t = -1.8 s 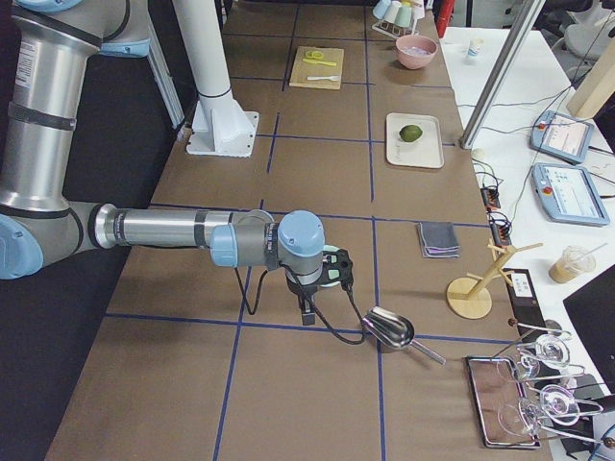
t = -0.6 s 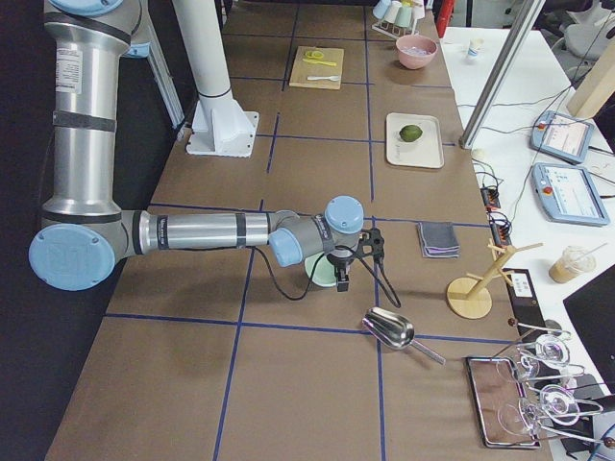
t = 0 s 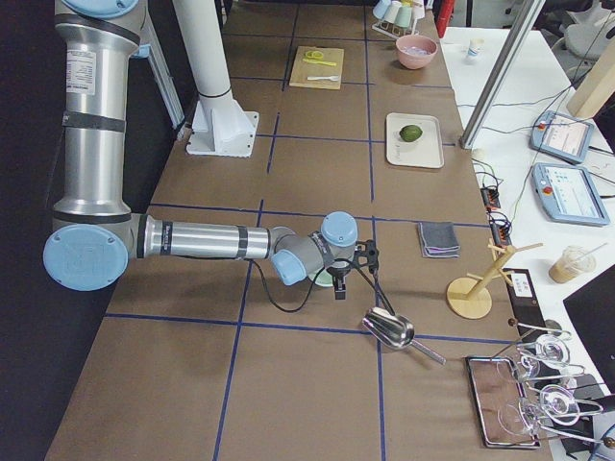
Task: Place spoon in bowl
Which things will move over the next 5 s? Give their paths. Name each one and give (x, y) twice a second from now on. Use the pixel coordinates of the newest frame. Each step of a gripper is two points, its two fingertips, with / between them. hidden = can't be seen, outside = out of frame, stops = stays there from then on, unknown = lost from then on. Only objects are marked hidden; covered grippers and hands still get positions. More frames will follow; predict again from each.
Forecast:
light green bowl: (325, 267) (325, 266) (327, 251) (336, 204) (339, 170) (337, 143) (331, 136) (324, 131) stops
robot's right gripper: (334, 269)/(337, 296) (328, 281)/(329, 293) (330, 275)/(330, 277) (335, 220)/(336, 221) (337, 170)/(337, 171) (323, 140)/(323, 141) (318, 139)/(318, 139) (318, 138)/(317, 141) (327, 122)/(323, 136) (348, 135)/(348, 153) (359, 183)/(367, 204)

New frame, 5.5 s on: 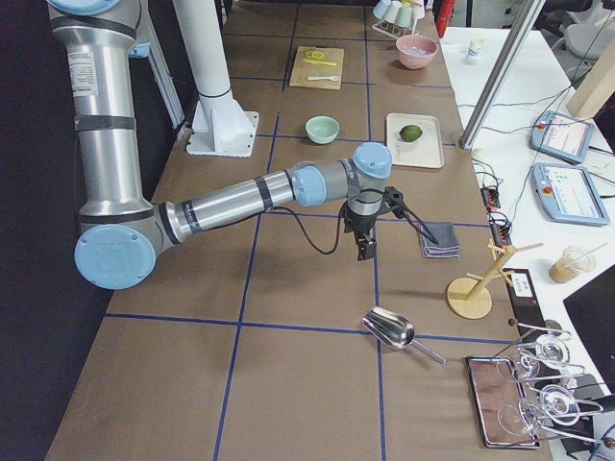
robot's left gripper: outside/(350, 4) outside/(353, 6) (354, 24)/(350, 33) (344, 50)/(343, 59) (334, 65)/(333, 75) (329, 68)/(327, 78) (324, 72)/(321, 83) (323, 77)/(321, 84) (322, 80)/(321, 83) (322, 80)/(321, 82) (325, 90)/(325, 92)
robot's right gripper: (345, 240)/(357, 266) (326, 270)/(335, 300) stops

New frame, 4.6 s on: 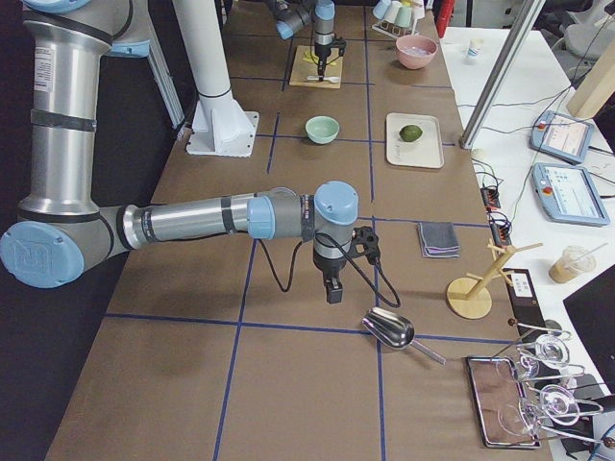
white spoon: (324, 78) (328, 93) (324, 104) (319, 114) (313, 125) stops
robot's left gripper: (323, 81)/(322, 83) (326, 96)/(325, 97) (323, 111)/(322, 113) (318, 124)/(317, 126) (313, 123)/(309, 130) (314, 114)/(307, 124) (330, 86)/(322, 96) (349, 47)/(343, 57) (353, 6)/(348, 15) outside outside

